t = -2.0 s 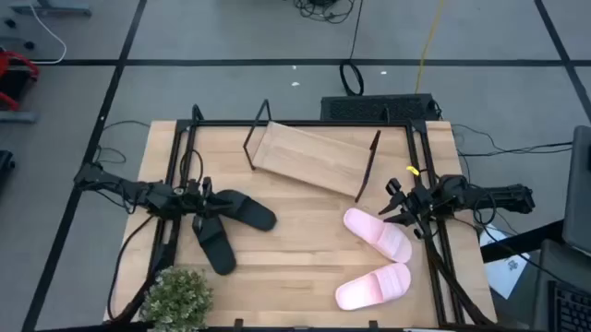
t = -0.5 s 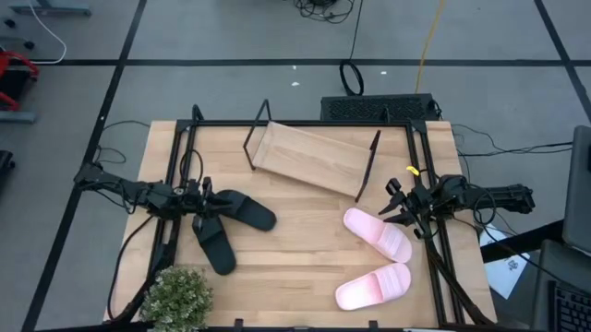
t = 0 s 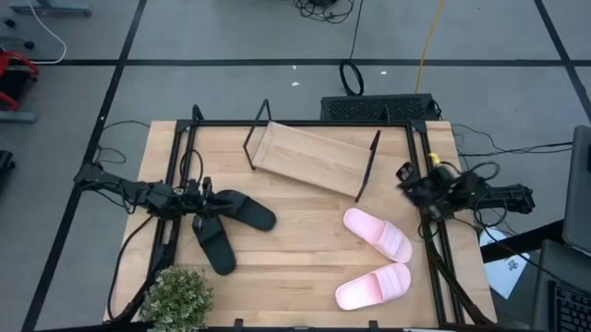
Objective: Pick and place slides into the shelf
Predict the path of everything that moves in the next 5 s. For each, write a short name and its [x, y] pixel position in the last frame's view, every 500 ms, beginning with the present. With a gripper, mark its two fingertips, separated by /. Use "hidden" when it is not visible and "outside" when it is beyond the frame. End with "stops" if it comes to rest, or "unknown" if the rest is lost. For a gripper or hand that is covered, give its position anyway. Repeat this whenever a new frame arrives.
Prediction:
robot's left gripper: [233, 205]/[232, 209] [229, 194]/[228, 198] [212, 180]/[209, 183] [210, 179]/[209, 182] [207, 189]/[207, 192] [212, 190]/[214, 193] [214, 185]/[217, 188] [222, 195]/[225, 198] [223, 198]/[226, 202] [212, 188]/[215, 192] [210, 199]/[212, 203]
robot's right gripper: [397, 195]/[393, 189] [437, 177]/[433, 171] [417, 175]/[414, 167] [400, 172]/[397, 163] [320, 183]/[318, 174] [276, 173]/[277, 166] [268, 190]/[268, 183] [265, 197]/[266, 189] stops

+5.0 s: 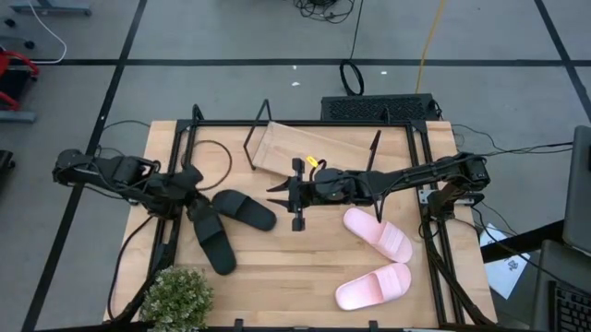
robot's left gripper: [211, 203]/[213, 206] [210, 241]/[212, 244] [211, 244]/[214, 247] [209, 236]/[212, 240] [208, 242]/[211, 246] [207, 241]/[211, 245] [206, 236]/[210, 240] [204, 233]/[208, 237] [210, 232]/[213, 236] [210, 229]/[219, 238] [221, 253]/[229, 267]

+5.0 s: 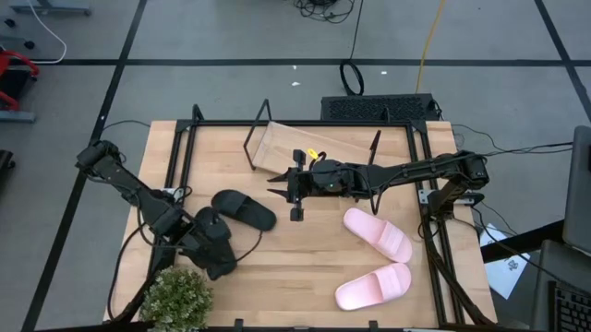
robot's left gripper: [221, 254]/[229, 267] [212, 237]/[223, 251] [207, 238]/[216, 254] [208, 237]/[219, 252] [204, 237]/[214, 252] [199, 235]/[209, 249] [203, 231]/[213, 245] [204, 231]/[213, 246] [205, 230]/[215, 245] [202, 228]/[212, 242] [201, 225]/[211, 239]

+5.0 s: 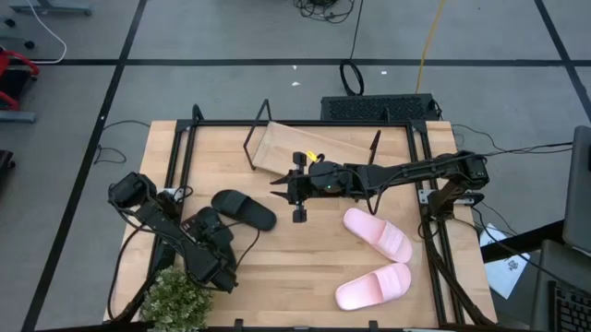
black slide sandal: [214, 241] [215, 241] [216, 241] [217, 245] [219, 249] [222, 254] [228, 245] [255, 197] [267, 165] [277, 150] [280, 141]
robot's left gripper: [201, 225]/[211, 239] [198, 226]/[206, 237] [205, 233]/[206, 234] [202, 231]/[202, 231] [209, 235]/[209, 235] [214, 240]/[214, 240] [219, 230]/[219, 230] [248, 179]/[248, 179] [268, 152]/[268, 152] [278, 138]/[278, 138] [279, 127]/[279, 127]
robot's right gripper: [271, 190]/[271, 183] [271, 189]/[271, 182] [271, 186]/[271, 179] [271, 186]/[271, 179] [271, 183]/[272, 177] [280, 143]/[284, 137] [285, 128]/[289, 122] [291, 114]/[296, 110] [319, 86]/[326, 84] [348, 69]/[356, 68] [351, 68]/[358, 67]

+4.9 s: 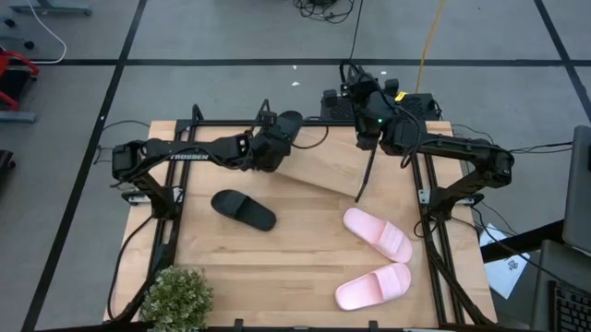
robot's left gripper: [279, 128]/[279, 128] [280, 126]/[280, 126] [278, 126]/[278, 126] [274, 130]/[274, 130] [271, 134]/[271, 134] [272, 133]/[272, 133] [271, 136]/[271, 136] [270, 135]/[270, 137] [266, 134]/[266, 139] [265, 132]/[265, 140] [266, 134]/[268, 144]

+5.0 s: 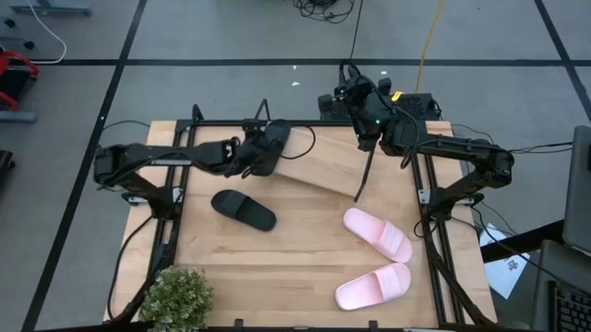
robot's left gripper: [266, 134]/[268, 144] [252, 157]/[256, 167] [229, 201]/[235, 211] [226, 208]/[233, 215] [223, 216]/[232, 222] [213, 222]/[222, 227] [205, 214]/[215, 219] [206, 204]/[216, 208] [214, 208]/[223, 210] [219, 203]/[227, 206] [221, 203]/[229, 206]
robot's right gripper: [341, 71]/[348, 69] [333, 81]/[340, 78] [321, 102]/[328, 99] [317, 114]/[323, 110] [282, 196]/[283, 188] [258, 203]/[258, 195] [247, 204]/[247, 197] [245, 196]/[246, 189] [251, 187]/[252, 180] stops

